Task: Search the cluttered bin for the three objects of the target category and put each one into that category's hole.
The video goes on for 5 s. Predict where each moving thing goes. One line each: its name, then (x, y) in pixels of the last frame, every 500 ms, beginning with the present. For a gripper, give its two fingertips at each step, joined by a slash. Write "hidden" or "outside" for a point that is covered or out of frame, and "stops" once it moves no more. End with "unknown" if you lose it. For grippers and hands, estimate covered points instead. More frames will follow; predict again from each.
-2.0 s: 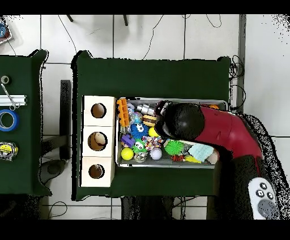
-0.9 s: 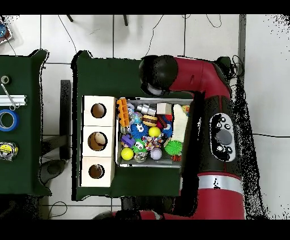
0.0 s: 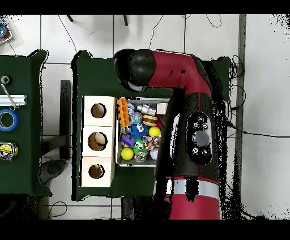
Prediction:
gripper: (141, 72)/(151, 77) (132, 74)/(142, 78) (126, 87)/(134, 91) (112, 101)/(120, 105) (108, 100)/(117, 104) (122, 102)/(130, 106) (129, 105)/(137, 111) (137, 96)/(145, 102) (142, 95)/(150, 100) (141, 98)/(148, 103) (136, 99)/(144, 104)

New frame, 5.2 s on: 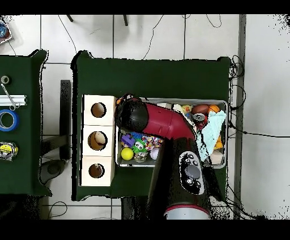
orange plastic toy: (123, 113) hidden (123, 113) (123, 113) (123, 113) (123, 112) (127, 108) (131, 107) (133, 109) hidden (187, 122)
gripper: (133, 99)/(141, 104) (126, 103)/(134, 107) (118, 109)/(126, 113) (118, 111)/(127, 114) (118, 111)/(126, 113) (119, 104)/(127, 106) (127, 96)/(135, 98) (128, 97)/(135, 98) (134, 101)/(141, 103) (164, 114)/(172, 117) (196, 112)/(205, 116)

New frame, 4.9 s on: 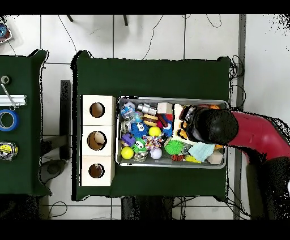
orange plastic toy: (184, 123) (192, 118) (193, 117) (193, 117) (193, 117) (193, 117) hidden (192, 120) (192, 122) (191, 125) (190, 124)
gripper: (193, 113)/(201, 116) (198, 114)/(206, 117) (173, 121)/(182, 123) (150, 124)/(158, 125) (161, 116)/(169, 119) (178, 107)/(187, 110) (191, 101)/(199, 106) (197, 110)/(204, 114) (196, 113)/(203, 117) (193, 115)/(198, 117) (191, 112)/(196, 114)

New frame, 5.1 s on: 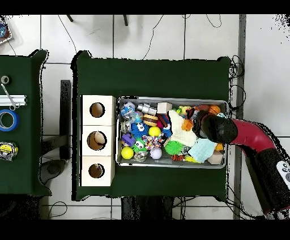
orange plastic toy: (189, 123) (188, 113) (183, 89) (168, 60) (145, 36) (129, 48) hidden hidden hidden hidden hidden
gripper: (191, 111)/(196, 113) (191, 106)/(196, 109) (186, 77)/(192, 80) (173, 48)/(182, 53) (177, 52)/(187, 56) (177, 63)/(187, 68) (160, 65)/(171, 70) (150, 73)/(159, 78) (151, 87)/(160, 92) (148, 93)/(157, 98) (140, 85)/(149, 91)

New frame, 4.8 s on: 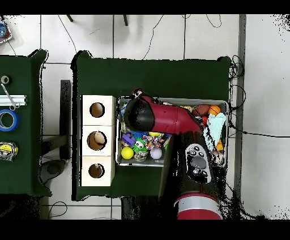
gripper: (145, 90)/(153, 95) (137, 80)/(145, 86) (132, 79)/(140, 85) (116, 92)/(124, 96) (114, 95)/(122, 98) (124, 100)/(133, 103) (127, 92)/(137, 94) (136, 92)/(145, 93) (149, 94)/(157, 93) (145, 98)/(153, 97) (121, 106)/(130, 103)

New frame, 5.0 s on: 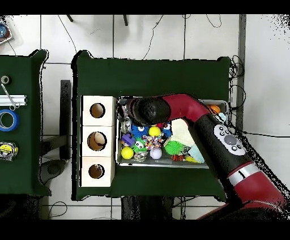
gripper: (121, 106)/(130, 103) (108, 111)/(116, 107) (109, 111)/(118, 107) (119, 110)/(127, 106) (132, 106)/(140, 102) (136, 110)/(144, 106) (137, 114)/(145, 111) (136, 117)/(144, 113) (129, 120)/(136, 116) (129, 118)/(136, 114) (129, 117)/(136, 113)

